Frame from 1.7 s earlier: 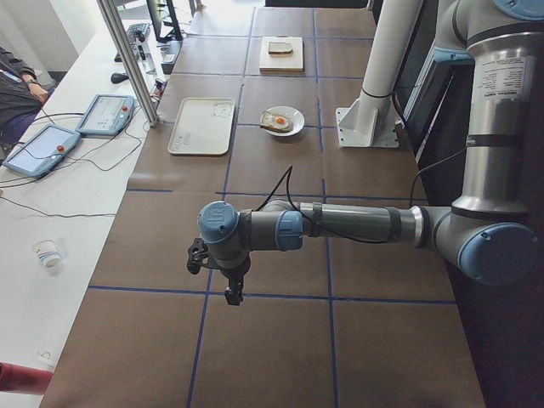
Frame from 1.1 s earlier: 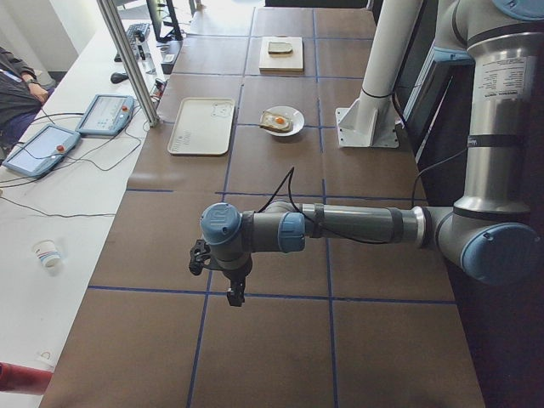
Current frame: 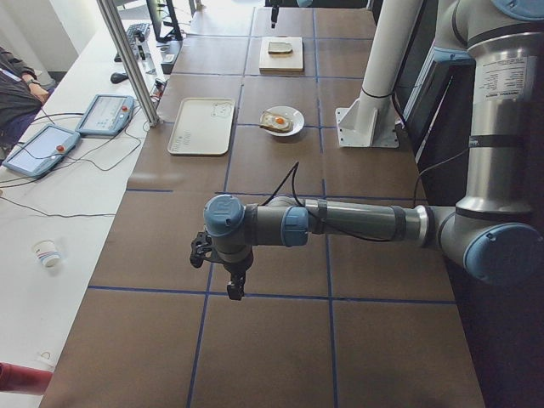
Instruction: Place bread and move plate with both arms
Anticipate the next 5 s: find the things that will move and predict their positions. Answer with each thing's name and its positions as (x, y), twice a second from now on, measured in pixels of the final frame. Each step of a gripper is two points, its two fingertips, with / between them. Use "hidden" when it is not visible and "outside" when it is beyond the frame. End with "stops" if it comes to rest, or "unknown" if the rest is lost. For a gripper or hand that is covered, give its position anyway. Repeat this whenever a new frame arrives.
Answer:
plain bread slice: (280, 48) (280, 48) (280, 48) (280, 48) (280, 48) (280, 48) (279, 48) (279, 48) (275, 48) (263, 45) (263, 58)
robot's right gripper: (274, 32)/(276, 27) (278, 44)/(280, 38) (279, 48)/(281, 43) (281, 50)/(282, 45) (282, 50)/(283, 46) (282, 50)/(284, 47) (283, 49)/(283, 49) (282, 49)/(282, 49) (280, 46)/(280, 45) (272, 40)/(272, 40) (257, 49)/(258, 49)

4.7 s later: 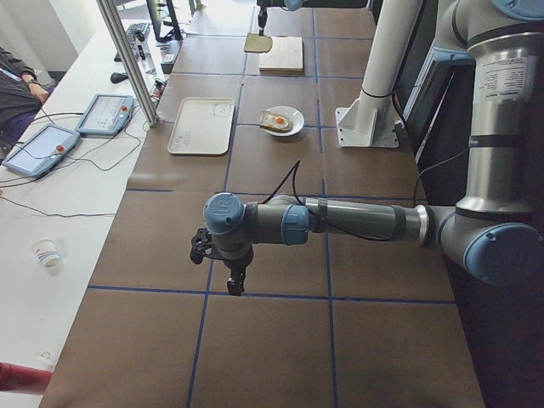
plain bread slice: (258, 43) (266, 69) (275, 94) (282, 111) (282, 114) stops
robot's left gripper: (241, 290)/(248, 260) (242, 292)/(249, 262) (242, 292)/(249, 262) (243, 292)/(249, 262) (242, 292)/(249, 262) (241, 289)/(248, 260) (227, 261)/(236, 232) (225, 218)/(230, 192) (235, 185)/(233, 160) (253, 158)/(248, 136) (274, 144)/(270, 128)
robot's right gripper: (264, 40)/(264, 40) (259, 62)/(259, 62) (279, 96)/(279, 96) (286, 108)/(286, 108) (285, 112)/(285, 112) (281, 110)/(281, 109) (265, 95)/(267, 92) (256, 71)/(257, 63) (257, 51)/(255, 40) (258, 38)/(256, 29) (260, 35)/(257, 27)

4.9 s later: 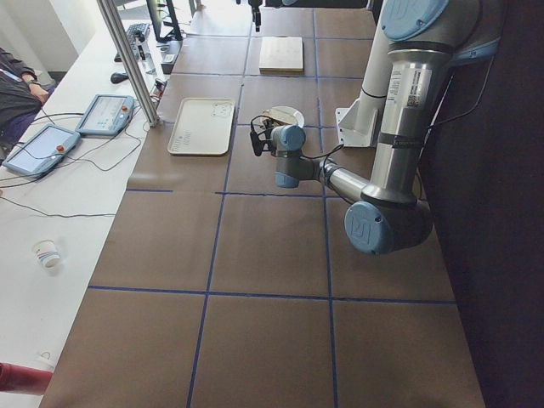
plain bread slice: (281, 117) (281, 117) (281, 117) (281, 117) (281, 117) (281, 117) (280, 117) (278, 111) (275, 102) (269, 94) (241, 101)
white plate: (282, 121) (282, 121) (282, 121) (282, 121) (282, 121) (282, 120) (282, 119) (280, 114) (278, 105) (273, 99) (245, 106)
bread slice with fried egg: (276, 122) (276, 122) (276, 122) (276, 122) (276, 122) (276, 122) (276, 122) (274, 116) (271, 107) (265, 100) (238, 108)
robot's left gripper: (269, 149)/(264, 130) (281, 138)/(278, 127) (284, 139)/(282, 131) (285, 139)/(283, 132) (287, 140)/(285, 132) (288, 138)/(286, 130) (288, 136)/(287, 130) (288, 130)/(288, 128) (288, 117)/(288, 116) (276, 104)/(276, 103) (250, 105)/(250, 104)
robot's right gripper: (259, 36)/(257, 27) (261, 34)/(258, 25) (261, 33)/(259, 25) (261, 33)/(259, 25) (261, 32)/(258, 24) (260, 31)/(258, 23) (260, 31)/(258, 23) (260, 30)/(258, 22) (260, 29)/(258, 21) (264, 23)/(261, 15) (270, 15)/(266, 8)

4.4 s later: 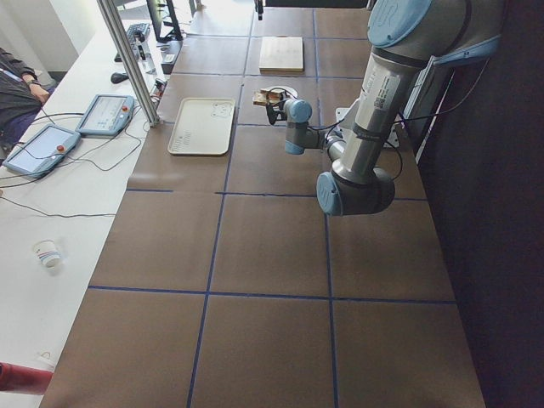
plain bread slice: (272, 94) (244, 100) (216, 107) (201, 112) (200, 113) (200, 114) (200, 114) (200, 115) hidden hidden (200, 115)
white plate: (276, 98) (248, 105) (220, 112) (205, 117) stops
bread slice with fried egg: (269, 99) (241, 107) (214, 115) (199, 120) stops
robot's left gripper: (279, 105)/(279, 104) (254, 104)/(253, 103) (227, 115)/(226, 115) (219, 122)/(219, 121) (219, 125)/(217, 123) (220, 130)/(212, 119) (224, 143)/(213, 125) (220, 172)/(216, 154) (214, 194)/(216, 174) (205, 231)/(213, 208) (222, 279)/(232, 250)
robot's right gripper: (263, 24)/(261, 16) (269, 16)/(266, 9) (270, 11)/(268, 5) (271, 13)/(269, 7) (270, 13)/(268, 7) (270, 13)/(268, 7) (270, 13)/(269, 7) (271, 13)/(269, 7) stops

